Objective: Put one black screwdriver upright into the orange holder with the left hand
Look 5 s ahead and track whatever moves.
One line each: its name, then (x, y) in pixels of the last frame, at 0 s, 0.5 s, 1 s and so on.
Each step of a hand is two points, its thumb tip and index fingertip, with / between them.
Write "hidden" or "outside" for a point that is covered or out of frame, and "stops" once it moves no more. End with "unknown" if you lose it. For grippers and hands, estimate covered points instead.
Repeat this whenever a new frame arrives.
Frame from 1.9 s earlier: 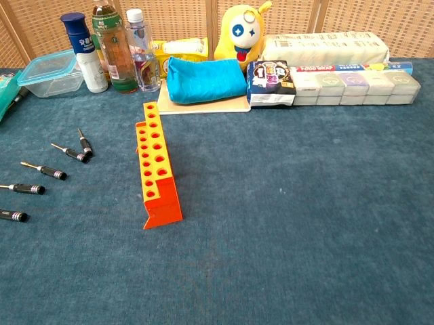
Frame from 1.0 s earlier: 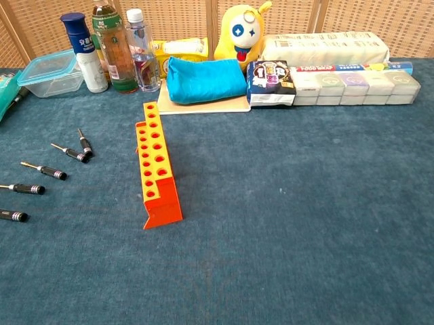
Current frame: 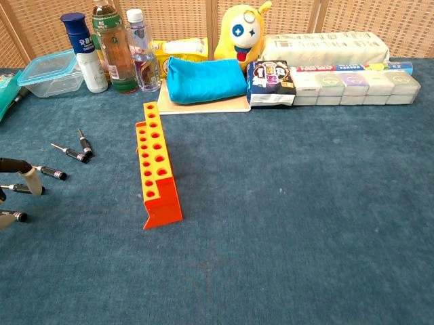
black-handled screwdriver: (10, 215) (10, 215) (10, 215) (10, 215) (10, 215) (10, 215) (10, 215) (10, 215) (9, 213) (7, 205) (5, 191)
left robot hand: (13, 217)/(38, 193) (3, 221)/(28, 200) (3, 221)/(26, 204) (6, 221)/(27, 206) (7, 220)/(27, 208) (8, 219)/(28, 207) (12, 221)/(31, 209) (12, 223)/(32, 213) (11, 222)/(30, 215) (7, 216)/(25, 210) (1, 200)/(17, 194)

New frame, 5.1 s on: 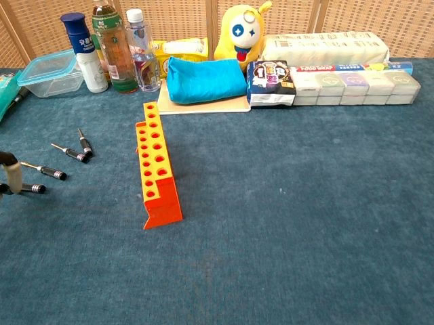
black-handled screwdriver: (5, 189) (22, 172) (26, 146) (34, 88) (55, 98) (79, 141) (110, 163) (129, 161) (135, 160) stops
black-handled screwdriver: (20, 188) (26, 177) stops
left robot hand: (0, 196)/(16, 191) (0, 169)/(1, 165) (0, 135)/(0, 131) outside (14, 75)/(29, 74) (50, 121)/(65, 124) (89, 144)/(103, 148) (109, 142)/(123, 147) (117, 142)/(130, 147) (120, 144)/(133, 150) (121, 142)/(132, 147)

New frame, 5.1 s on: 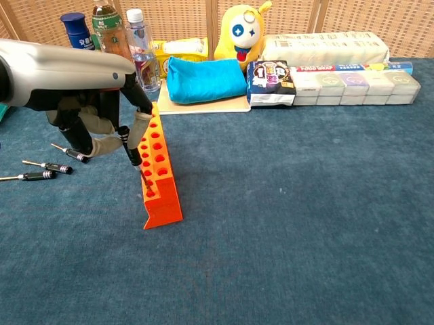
black-handled screwdriver: (136, 160) (136, 162) (136, 161) (136, 166) (137, 171) (139, 175) (140, 178) (141, 179) (142, 182) (142, 184) (147, 190)
left robot hand: (121, 141)/(132, 146) (121, 144)/(132, 150) (121, 143)/(132, 149) (121, 148)/(132, 154) (121, 155)/(132, 161) (124, 160)/(134, 166) (125, 162)/(135, 169) (126, 163)/(136, 170) (125, 168)/(135, 174) (125, 170)/(135, 176) (130, 171)/(137, 176)

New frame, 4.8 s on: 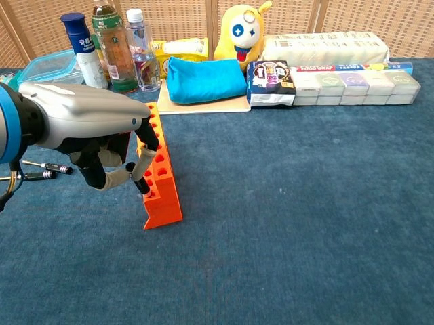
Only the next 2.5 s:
left robot hand: (129, 174)/(136, 179) (132, 166)/(138, 171) (127, 146)/(134, 149) outside outside outside

